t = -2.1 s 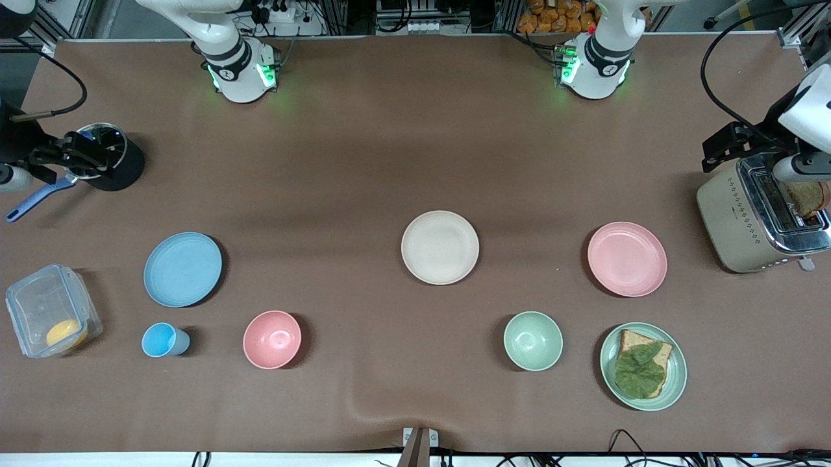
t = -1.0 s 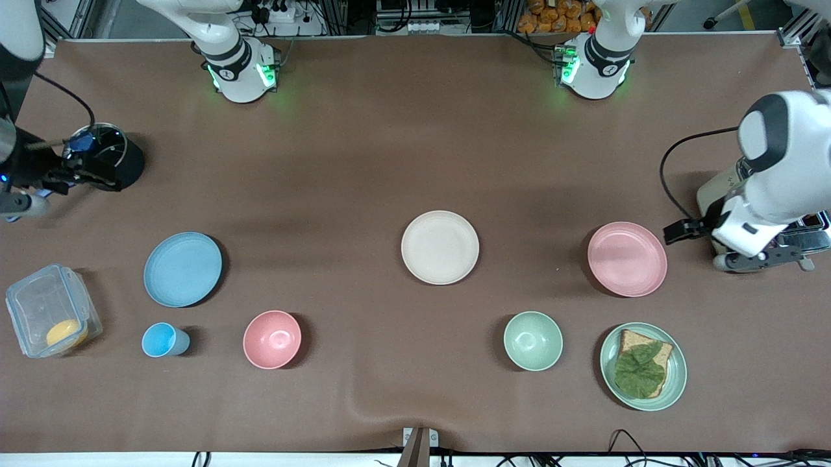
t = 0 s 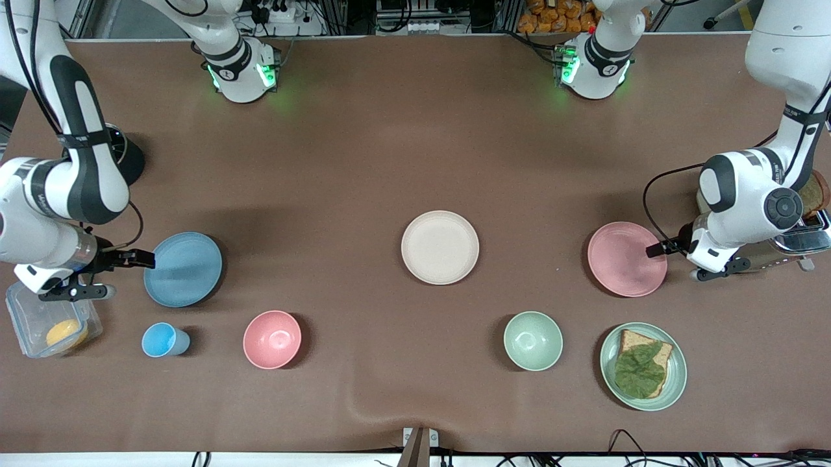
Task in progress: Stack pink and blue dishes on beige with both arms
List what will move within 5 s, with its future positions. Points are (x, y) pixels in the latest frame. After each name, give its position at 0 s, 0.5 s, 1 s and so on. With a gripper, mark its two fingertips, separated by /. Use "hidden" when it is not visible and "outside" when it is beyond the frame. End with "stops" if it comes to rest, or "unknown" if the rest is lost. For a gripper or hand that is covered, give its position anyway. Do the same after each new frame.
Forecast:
pink plate: (627, 258) (627, 258) (625, 257) (619, 249) (528, 240) (457, 248) (444, 252) (442, 246) stops
blue plate: (183, 269) (183, 269) (183, 269) (183, 269) (183, 269) (183, 269) (180, 270) (185, 265) (202, 257) (221, 250) (265, 251)
robot's left gripper: (650, 255)/(680, 246) (652, 255)/(674, 248) (656, 255)/(661, 254) (660, 249)/(662, 249) (571, 242)/(572, 242) (480, 248)/(481, 248) (482, 249)/(483, 249) (481, 242)/(483, 242) (474, 237)/(475, 237) (471, 239)/(478, 238) (536, 263)/(570, 255)
robot's right gripper: (113, 267)/(151, 265) (129, 261)/(163, 260) (137, 259)/(170, 259) (136, 264)/(167, 264) (150, 265)/(157, 265) (150, 268)/(153, 268) (141, 269)/(144, 269) (143, 261)/(145, 261) (166, 251)/(167, 251) (186, 242)/(188, 243) (229, 240)/(231, 240)

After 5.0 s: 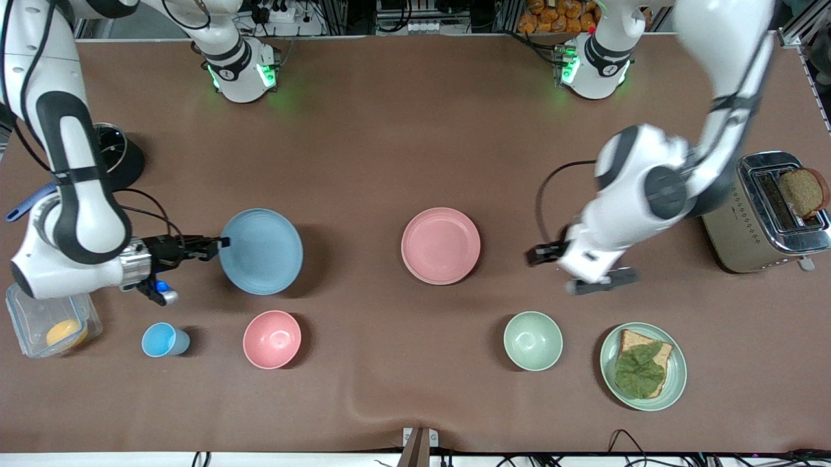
blue plate: (261, 252) (325, 249) (391, 249) (420, 244) (430, 239) (439, 234) (439, 238) stops
robot's left gripper: (525, 262)/(557, 256) (637, 220)/(682, 207) (675, 181)/(727, 172) (687, 162)/(741, 154) stops
robot's right gripper: (225, 240)/(226, 241) (291, 235)/(292, 235) (365, 232)/(367, 232) (395, 225)/(396, 225) (402, 217)/(404, 218) (409, 212)/(411, 213) (410, 215)/(411, 216) (409, 216)/(411, 217) (407, 215)/(416, 223) (373, 218)/(398, 237) (273, 230)/(301, 243)

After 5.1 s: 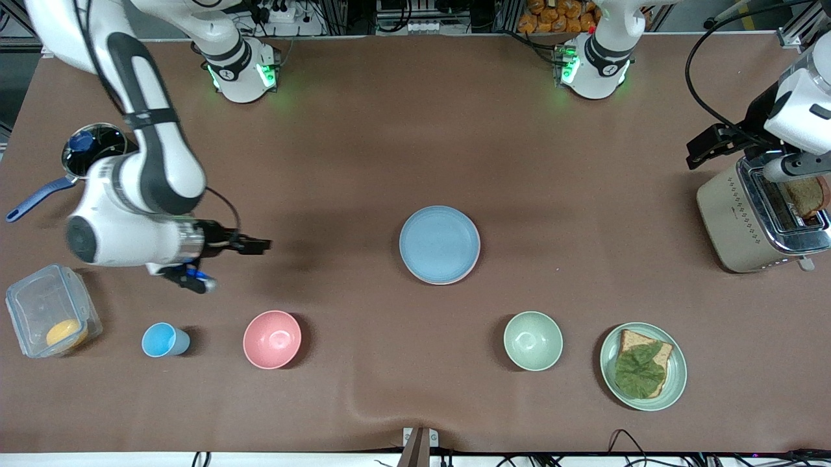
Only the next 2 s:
robot's right gripper: (242, 233)/(271, 244) (143, 223)/(183, 222) (83, 198)/(134, 189) (47, 179)/(102, 174) (58, 177)/(111, 173)

